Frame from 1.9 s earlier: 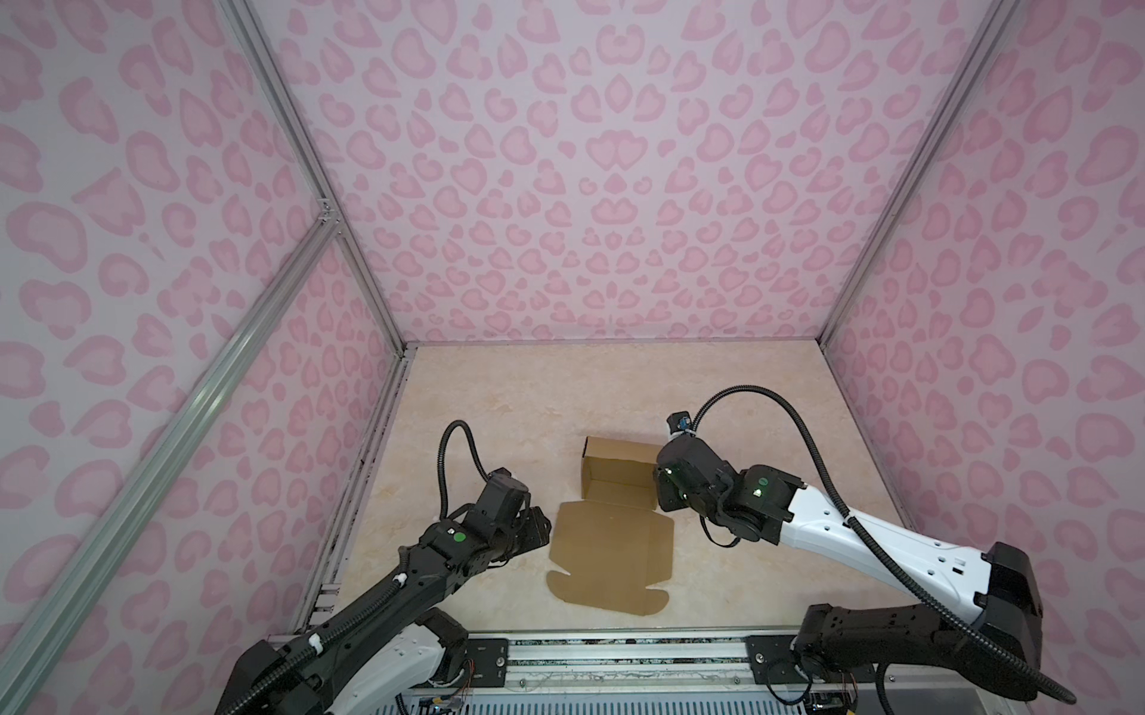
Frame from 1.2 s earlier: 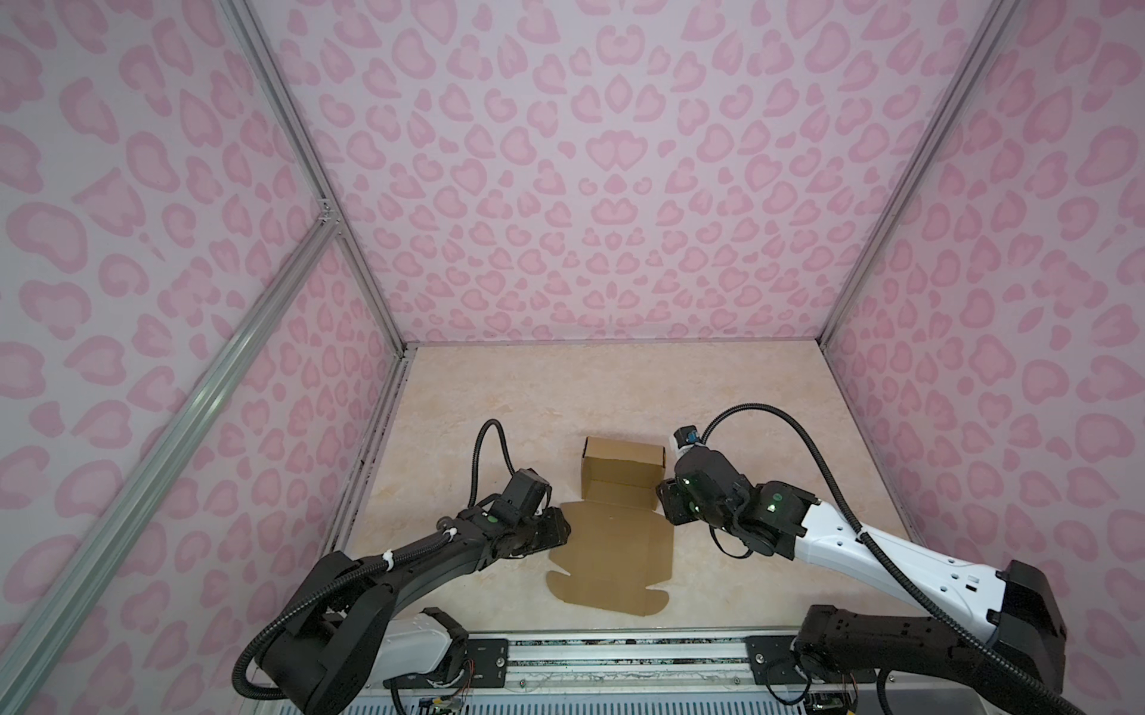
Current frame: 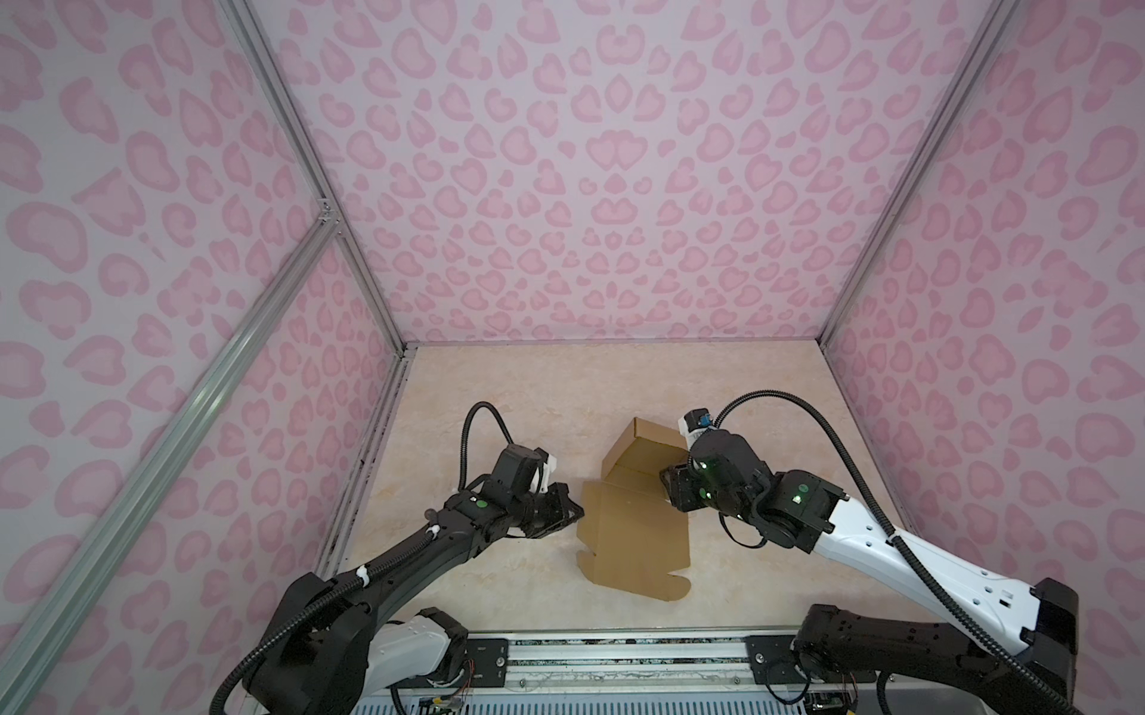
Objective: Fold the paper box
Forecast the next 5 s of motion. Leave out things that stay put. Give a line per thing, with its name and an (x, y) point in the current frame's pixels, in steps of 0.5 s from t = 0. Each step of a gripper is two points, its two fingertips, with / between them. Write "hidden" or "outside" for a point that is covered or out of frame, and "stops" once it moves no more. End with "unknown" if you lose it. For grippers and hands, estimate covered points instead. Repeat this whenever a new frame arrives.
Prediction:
brown cardboard box: (639, 500) (654, 511) (670, 509) (687, 507) (676, 487) (653, 461) (649, 462) (642, 463) (586, 468) (558, 465) (558, 465)
robot's left gripper: (583, 514)/(584, 514) (595, 516)/(596, 515) (597, 501)/(602, 496) (587, 488)/(599, 476) (571, 498)/(583, 485) (559, 520)/(573, 507) (545, 519)/(559, 508) (540, 512)/(554, 502) (528, 502)/(543, 493) (491, 497)/(510, 489) (493, 489)/(511, 485)
robot's right gripper: (661, 475)/(684, 470) (660, 463)/(684, 452) (672, 480)/(694, 469) (675, 482)/(697, 475) (653, 462)/(676, 457) (651, 429)/(674, 425) (705, 435)/(728, 437) (701, 466)/(724, 469) (595, 517)/(616, 514) (607, 442)/(628, 437) (600, 427)/(618, 420)

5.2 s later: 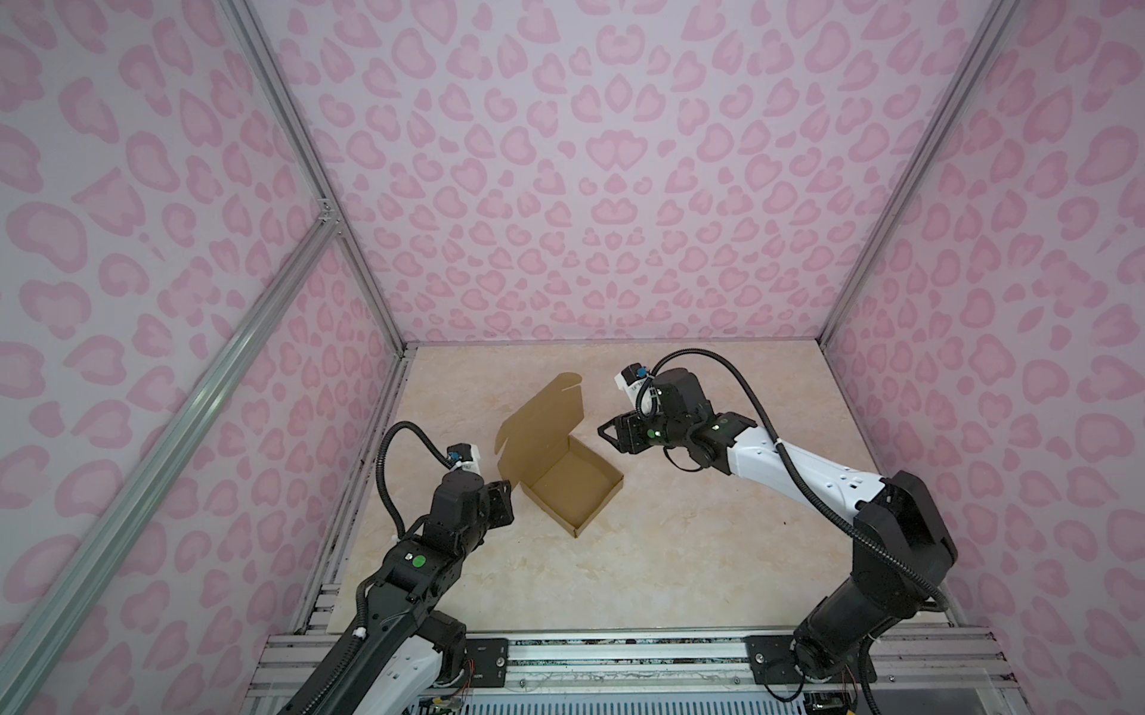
brown cardboard box: (558, 465) (558, 465) (558, 463) (559, 453) (578, 457) (597, 462) (601, 484) (601, 510) (601, 536) (599, 536) (585, 533)
robot's left gripper: (492, 487)/(509, 483) (493, 472)/(507, 469) (503, 463)/(509, 462) (505, 463)/(508, 463) (517, 450)/(518, 450) (552, 451)/(553, 451) (566, 502)/(567, 503) (554, 514)/(555, 516) (546, 516)/(546, 518) (543, 519)/(544, 521) (541, 503)/(542, 505)
robot's right gripper: (598, 431)/(616, 424) (595, 433)/(611, 424) (600, 427)/(616, 417) (595, 396)/(607, 387) (600, 397)/(612, 385) (627, 407)/(640, 394) (646, 436)/(661, 421) (658, 461)/(675, 444) (648, 474)/(662, 456) (649, 469)/(654, 462) (641, 479)/(641, 479)

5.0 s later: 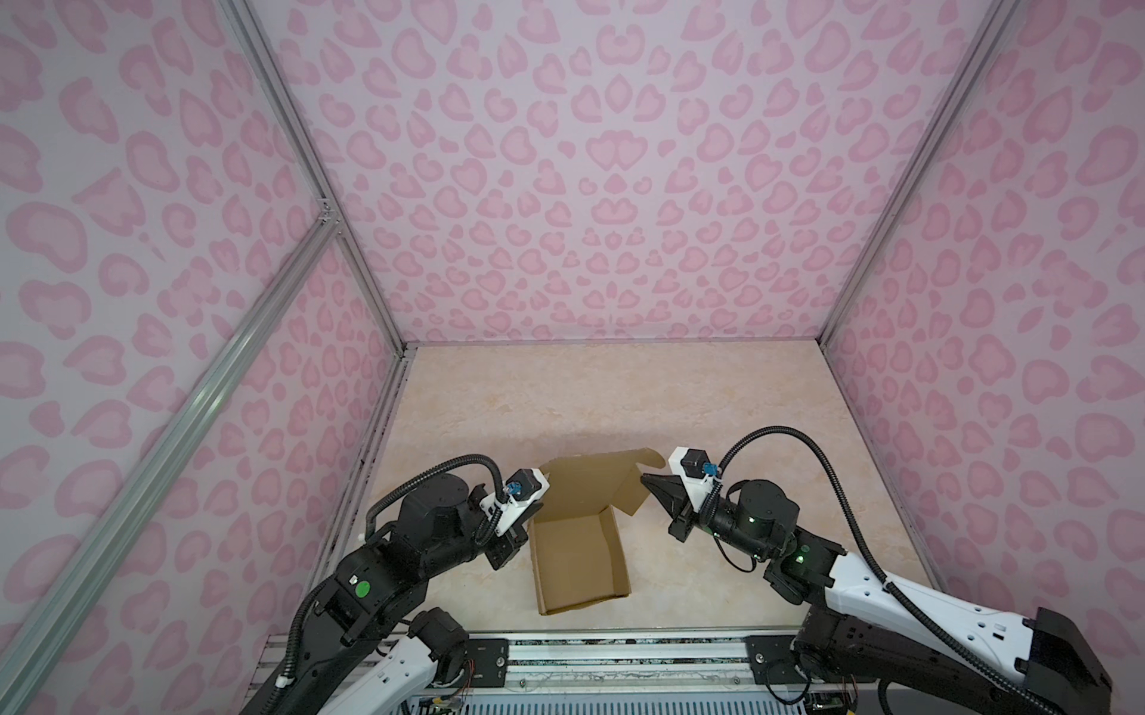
brown cardboard box: (585, 533) (585, 518) (585, 503) (586, 499) (589, 501) (583, 503) (583, 507) (582, 514) (581, 521) stops
robot's left gripper: (541, 503)/(542, 505) (540, 471)/(541, 472) (545, 467)/(546, 468) (546, 466)/(548, 467) (545, 474)/(546, 475) (545, 474)/(546, 475) (546, 481)/(547, 481) (543, 489)/(544, 490) (544, 496)/(545, 497) (544, 507)/(546, 507) (543, 512)/(549, 514)
robot's right gripper: (641, 479)/(641, 479) (635, 470)/(635, 469) (638, 456)/(638, 456) (629, 456)/(629, 456) (624, 452)/(625, 452) (621, 458)/(621, 458) (621, 463)/(622, 463) (619, 474)/(620, 474) (622, 487)/(622, 487) (623, 504)/(623, 504) (625, 516)/(625, 515)

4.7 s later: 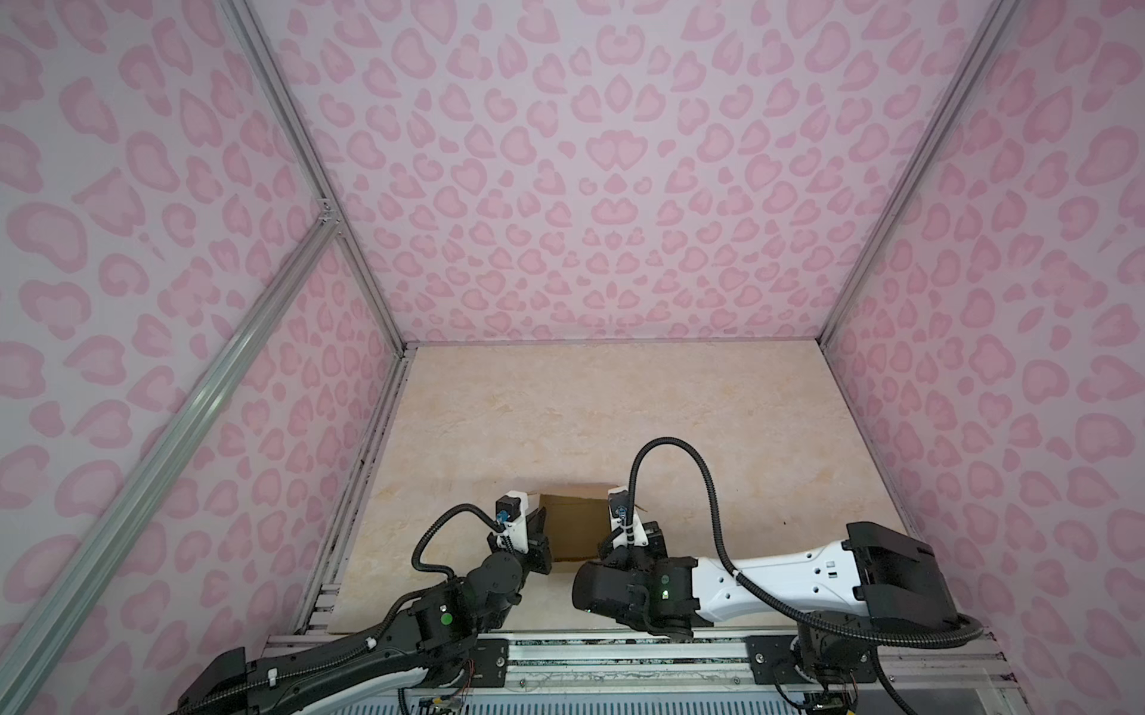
robot's left gripper: (544, 510)/(546, 510) (538, 510)/(551, 513) (527, 497)/(545, 501) (531, 457)/(555, 463) (546, 452)/(571, 455) (560, 467)/(582, 470) (562, 475)/(584, 478) (558, 498)/(578, 499) (556, 514)/(574, 515) (558, 524)/(576, 524) (553, 493)/(575, 493)
robot's right gripper: (623, 510)/(624, 510) (627, 517)/(627, 517) (627, 516)/(628, 516) (630, 516)/(630, 516) (631, 519)/(636, 518) (624, 523)/(645, 517) (634, 538)/(663, 526) (675, 514)/(702, 504) (634, 510)/(655, 503) (611, 535)/(629, 527) (612, 538)/(629, 532)

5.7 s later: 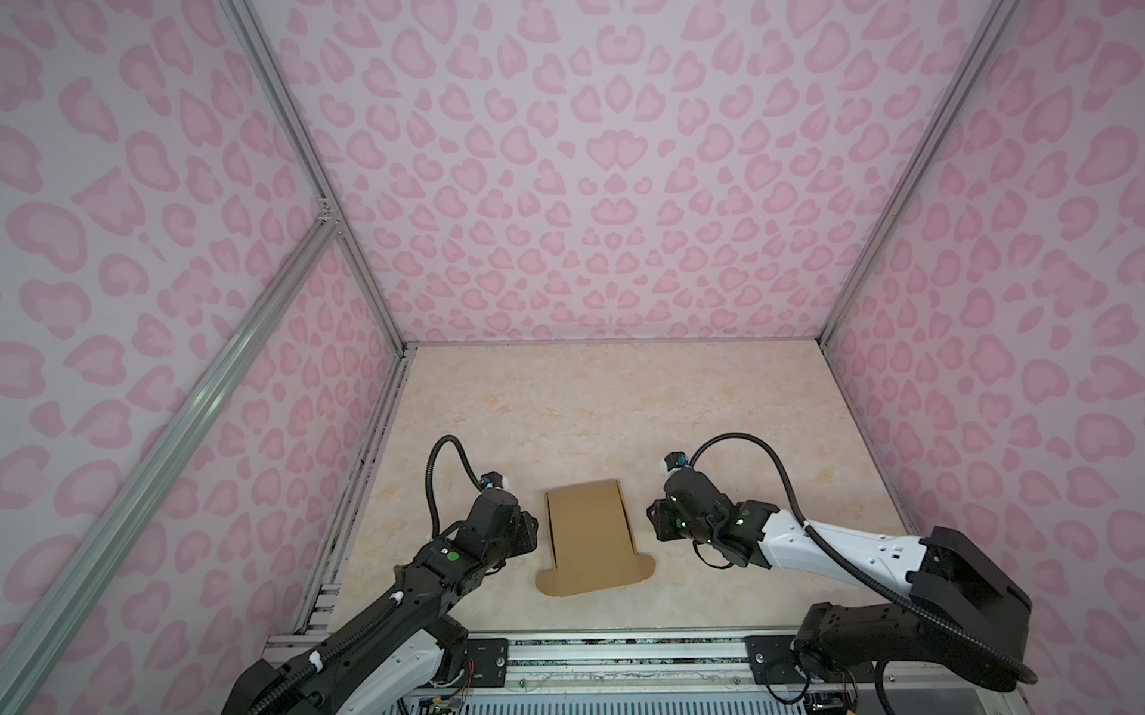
robot's left gripper: (519, 528)/(536, 523) (534, 537)/(545, 533) (548, 531)/(557, 527) (549, 530)/(559, 527) (539, 519)/(554, 513) (534, 528)/(551, 523) (535, 513)/(552, 508) (550, 539)/(566, 535) (548, 522)/(565, 518) (539, 548)/(556, 543) (543, 559)/(560, 553)
robot's right gripper: (648, 513)/(660, 511) (627, 521)/(638, 519) (628, 522)/(637, 519) (628, 523)/(637, 519) (629, 515)/(639, 512) (631, 513)/(646, 508) (636, 504)/(652, 500) (608, 518)/(622, 511) (599, 527)/(613, 521) (621, 513)/(637, 507) (637, 525)/(653, 519)

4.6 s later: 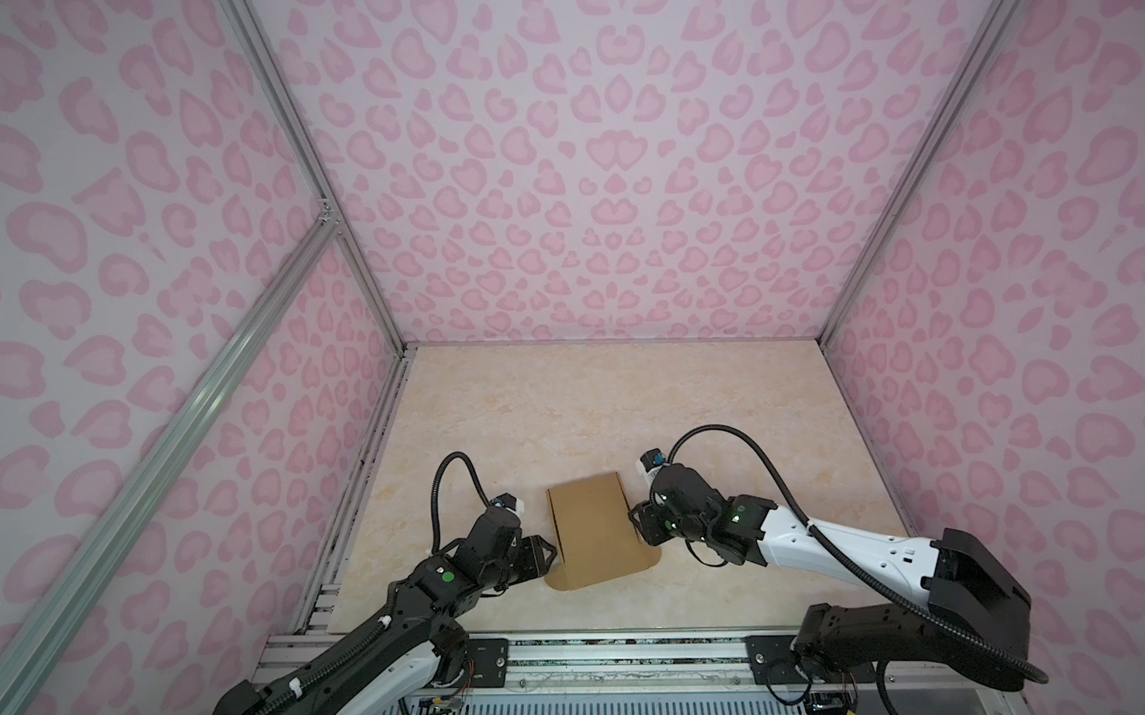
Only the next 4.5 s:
robot's left gripper: (538, 556)/(556, 551) (542, 557)/(560, 552) (539, 550)/(557, 545) (534, 548)/(553, 543) (533, 547)/(552, 541) (529, 547)/(549, 542) (522, 542)/(546, 534) (532, 544)/(554, 533) (533, 540)/(556, 528) (543, 538)/(567, 525)

